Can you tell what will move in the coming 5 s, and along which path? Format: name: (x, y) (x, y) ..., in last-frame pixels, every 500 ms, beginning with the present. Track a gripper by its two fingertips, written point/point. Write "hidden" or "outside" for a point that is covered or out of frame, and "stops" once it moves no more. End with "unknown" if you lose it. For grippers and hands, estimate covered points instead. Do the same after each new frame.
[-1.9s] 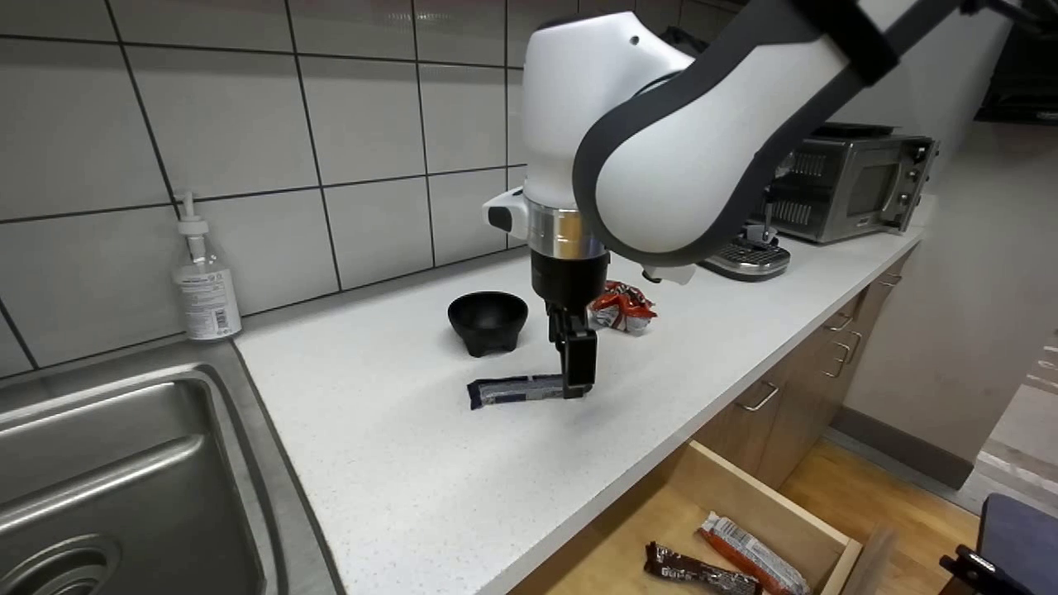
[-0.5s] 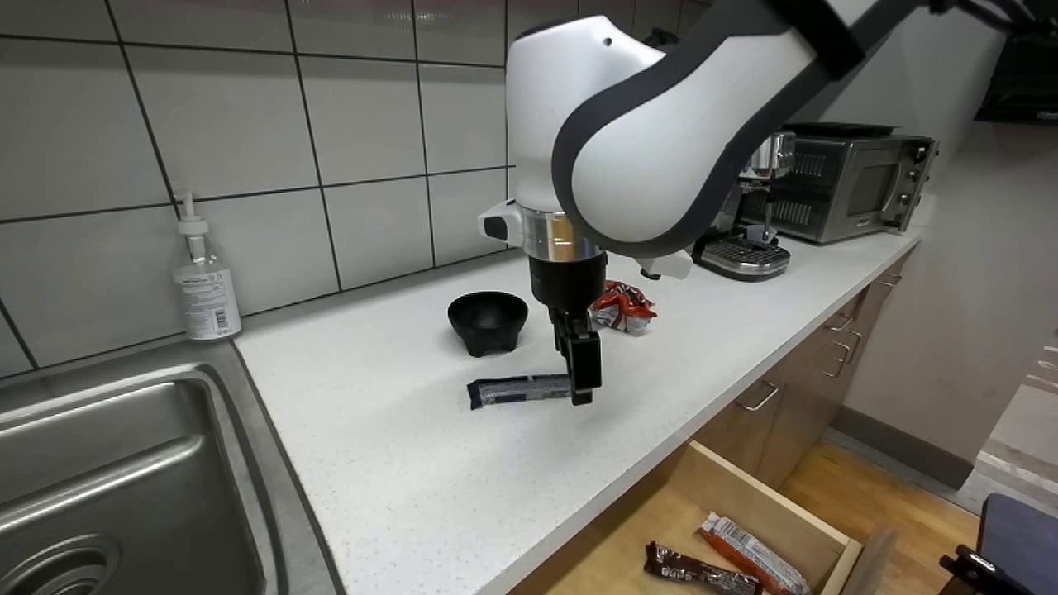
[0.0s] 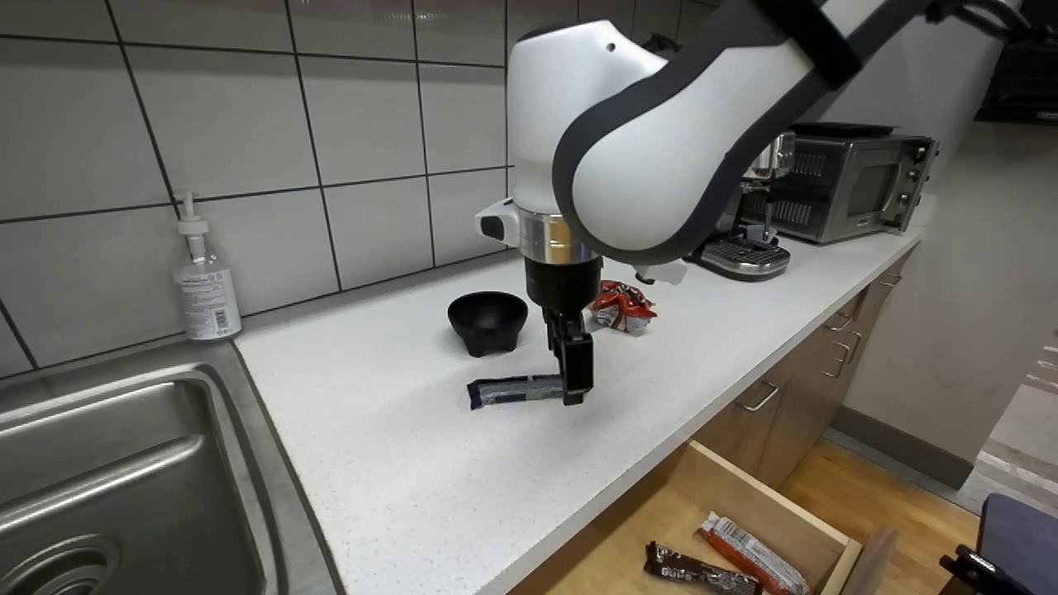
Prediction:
dark blue snack bar: (529, 388) (529, 388) (529, 388) (529, 388) (529, 388) (529, 388) (529, 388) (529, 387) (526, 384) (533, 385) (556, 398)
gripper: (555, 349)/(574, 399) (546, 355)/(564, 404) (532, 353)/(546, 401) (522, 357)/(535, 404) (516, 360)/(528, 407) (515, 363)/(526, 409) (515, 367)/(525, 409) (516, 381)/(520, 398) (514, 379)/(518, 394) (516, 375)/(521, 391) (536, 391)/(543, 409)

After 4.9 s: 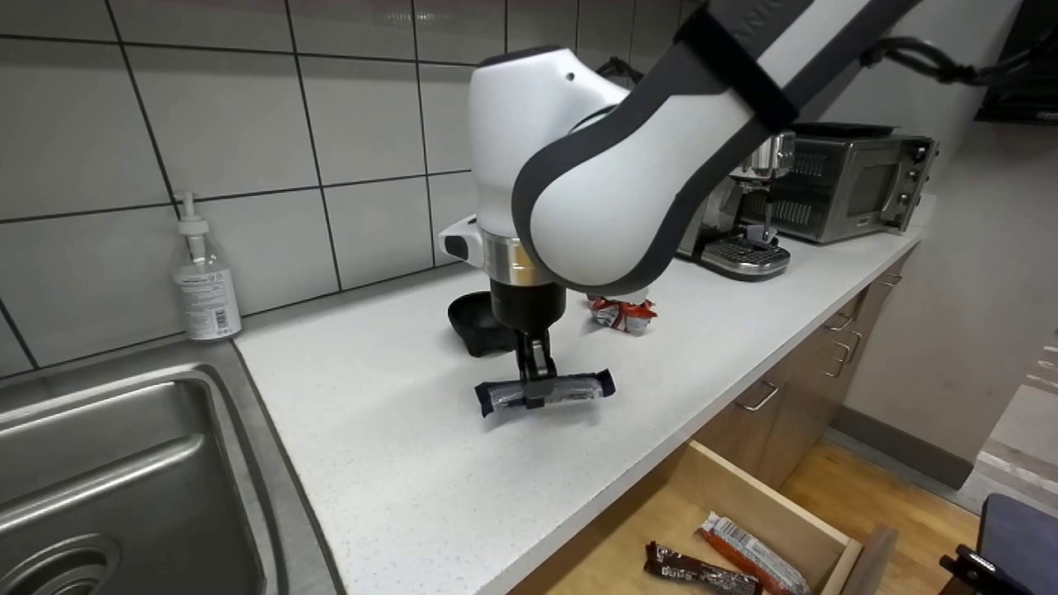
dark blue snack bar: (546, 392) (588, 417) (648, 458) (691, 489) (714, 506) (691, 550) (668, 593) stops
gripper: (529, 386)/(535, 403) (567, 410)/(576, 431) (623, 449)/(636, 473) (664, 481)/(678, 507) (685, 495)/(699, 521) (691, 500)/(711, 540) (657, 458)/(690, 534) (629, 410)/(652, 482) (597, 369)/(613, 434) (610, 367)/(619, 428) (668, 371)/(674, 432)

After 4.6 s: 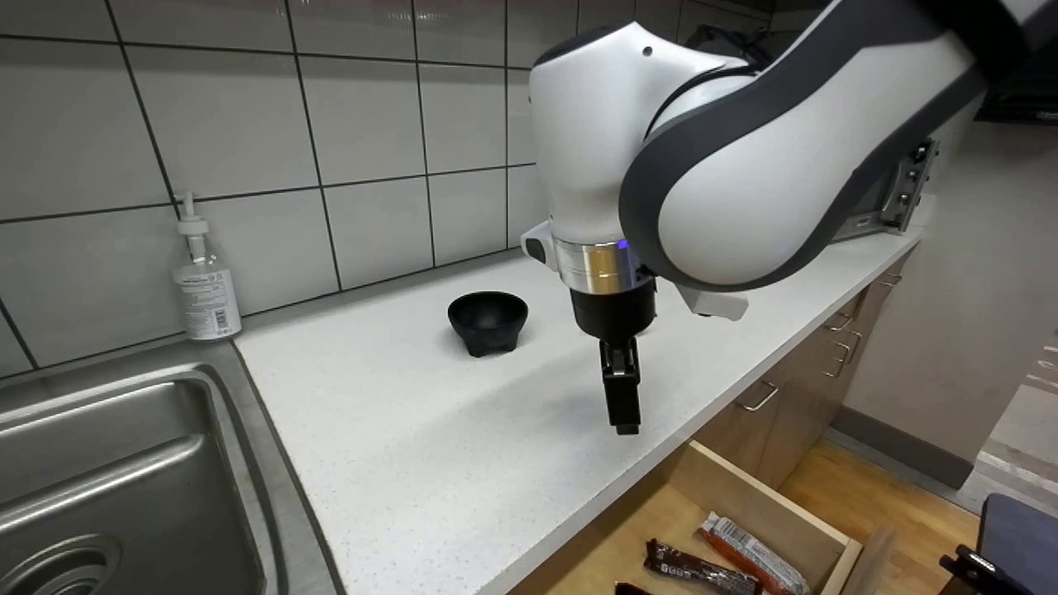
gripper: (619, 368)/(627, 428) (679, 374)/(683, 437) (705, 404)/(701, 475) (706, 404)/(701, 475) (714, 414)/(709, 490) (773, 456)/(768, 552) (867, 508)/outside (974, 592)/outside outside outside outside

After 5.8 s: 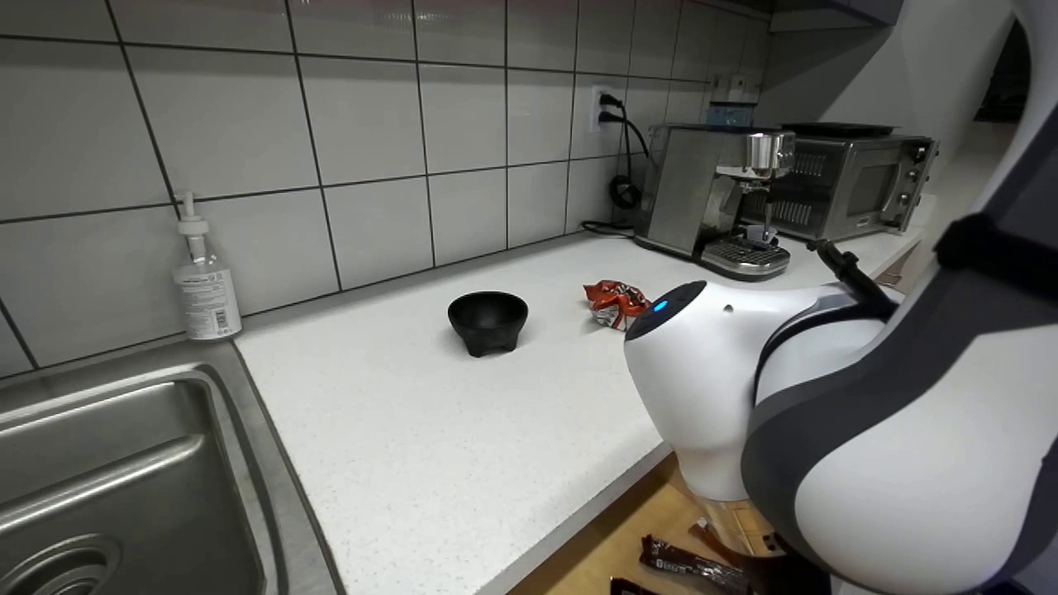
dark blue snack bar: (665, 593) (640, 590) (629, 579) (620, 567) (610, 555) stops
wooden drawer: (689, 547) (663, 544) (653, 543) (645, 543) (636, 542) stops
brown snack bar: (696, 567) (671, 547) (656, 534) (642, 521) (628, 509) stops
orange and white snack bar: (746, 552) (718, 533) (701, 521) (685, 509) (670, 497) stops
gripper: outside (817, 589)/outside (777, 554)/outside (756, 540)/outside (744, 534)/outside (742, 547)/outside outside (752, 566)/outside (732, 544)/outside (732, 553)/outside (739, 546)/outside

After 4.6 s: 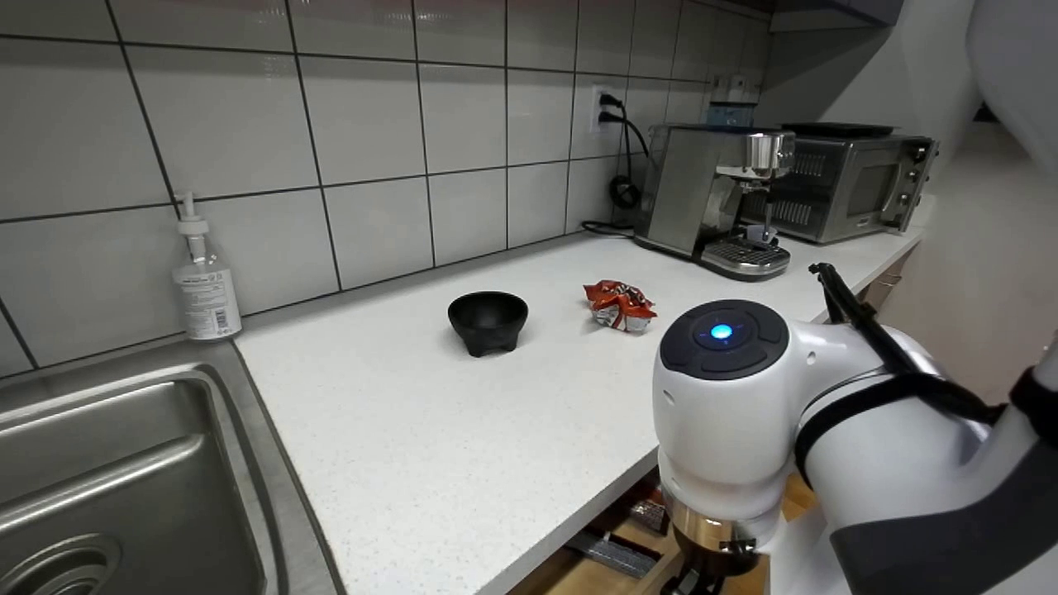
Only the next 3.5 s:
dark blue snack bar: (610, 555) (605, 551) (592, 539) hidden hidden hidden hidden hidden
wooden drawer: (636, 542) (633, 542) (626, 543) (617, 545) stops
gripper: (733, 553)/outside (738, 543)/outside (725, 523)/(683, 585) (696, 493)/(651, 547) (677, 480)/(632, 530) (677, 480)/(632, 531) (678, 474)/(635, 527) (717, 468)/(677, 530)

